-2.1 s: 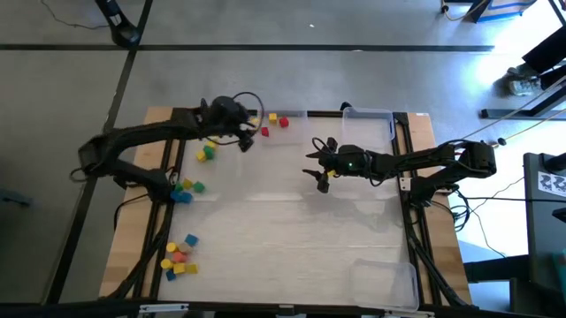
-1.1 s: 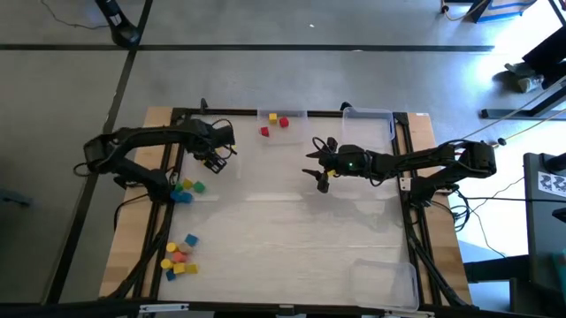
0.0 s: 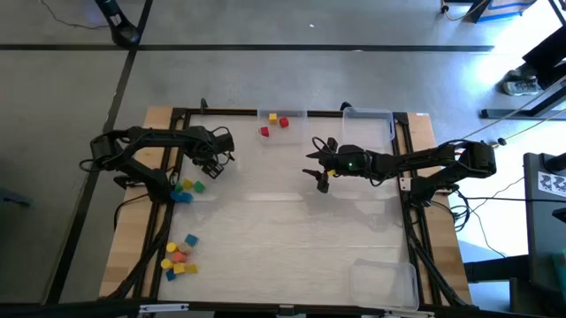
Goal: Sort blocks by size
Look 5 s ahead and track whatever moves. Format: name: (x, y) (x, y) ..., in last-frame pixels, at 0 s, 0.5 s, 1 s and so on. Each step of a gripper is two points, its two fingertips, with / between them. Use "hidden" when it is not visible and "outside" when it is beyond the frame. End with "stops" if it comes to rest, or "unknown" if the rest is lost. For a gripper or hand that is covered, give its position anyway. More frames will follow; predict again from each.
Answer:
robot's left gripper: (195, 157)/(204, 165) (201, 157)/(209, 166) (207, 171)/(214, 180) (202, 167)/(210, 177) (207, 174)/(215, 183) (216, 173)/(220, 178) (259, 139)/(262, 144) (272, 119)/(276, 125) (272, 118)/(278, 127) (255, 132)/(261, 143) (224, 138)/(233, 147)

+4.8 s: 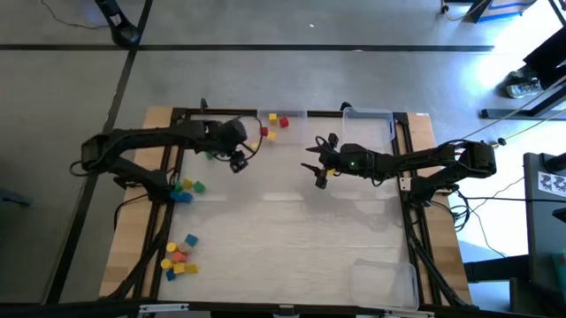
yellow block: hidden (211, 145) (211, 145) hidden hidden hidden (235, 157) (235, 157) hidden hidden hidden
robot's left gripper: (235, 144)/(242, 154) (211, 131)/(221, 137) (213, 141)/(220, 144) (208, 146)/(215, 149) (222, 148)/(228, 151) (234, 149)/(238, 153) (237, 141)/(242, 146) (229, 146)/(240, 153) (231, 154)/(242, 161) (237, 153)/(241, 156) (261, 125)/(266, 129)

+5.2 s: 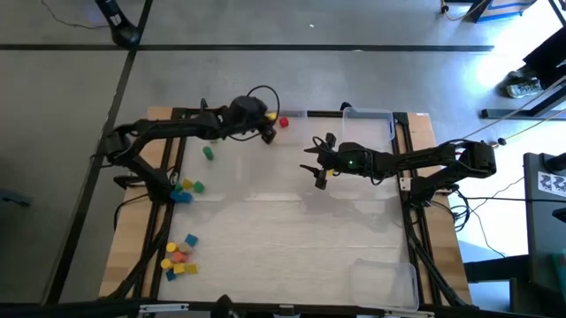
robot's left gripper: (270, 115)/(275, 120) (273, 113)/(278, 118) (275, 113)/(281, 121) (274, 127)/(278, 140) (238, 167)/(241, 181) (203, 176)/(213, 186) (194, 177)/(204, 186) (193, 180)/(204, 189) (194, 184)/(204, 192) (196, 186)/(201, 191) (216, 172)/(220, 178)

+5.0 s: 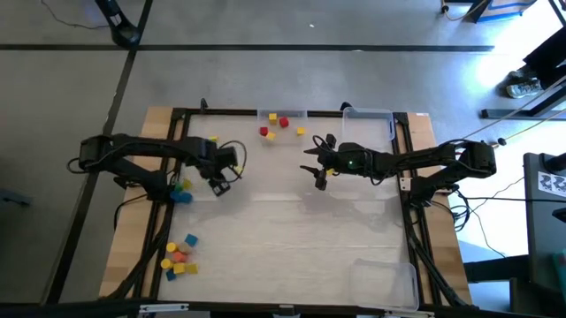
robot's left gripper: (214, 175)/(218, 180) (253, 138)/(257, 144) (274, 118)/(278, 124) (277, 117)/(281, 122) (274, 118)/(280, 125) (255, 118)/(261, 131) (231, 150)/(237, 163) (212, 177)/(220, 189) (198, 186)/(206, 198) (193, 187)/(196, 201) (190, 188)/(190, 201)
robot's right gripper: (300, 165)/(304, 152) (300, 165)/(304, 152) (300, 165)/(304, 151) (300, 165)/(304, 151) (300, 165)/(304, 151) (300, 166)/(304, 152) (311, 177)/(312, 162) (311, 185)/(311, 170) stops

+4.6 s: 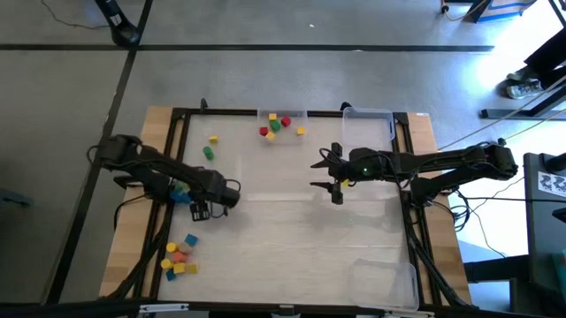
blue block: (186, 198) (186, 198) (186, 198) (186, 198) hidden hidden hidden hidden (273, 129) stops
robot's left gripper: (193, 188)/(194, 202) (186, 188)/(186, 202) (183, 190)/(183, 201) (192, 192)/(192, 199) (230, 168)/(231, 175) (270, 126)/(272, 133) (276, 112)/(279, 119) (276, 111)/(281, 121) (247, 111)/(253, 123) (209, 123)/(219, 132) (200, 139)/(211, 146)

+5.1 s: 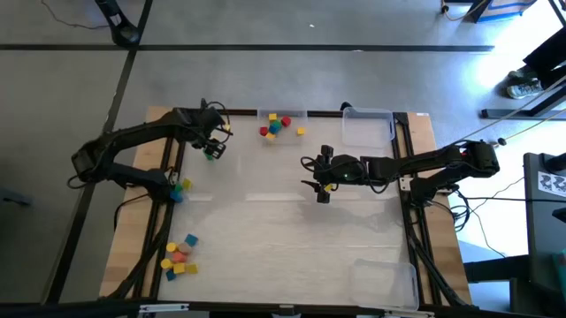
green oblong block: (208, 154) (208, 155) (209, 156) hidden hidden hidden hidden hidden hidden hidden (222, 165)
robot's left gripper: (200, 140)/(211, 147) (204, 147)/(214, 153) (203, 149)/(213, 155) (205, 150)/(212, 154) (208, 151)/(213, 154) (216, 154)/(221, 158) (221, 161)/(225, 166) (220, 162)/(224, 168) (221, 157)/(227, 166) (205, 158)/(212, 167) (186, 171)/(195, 179)

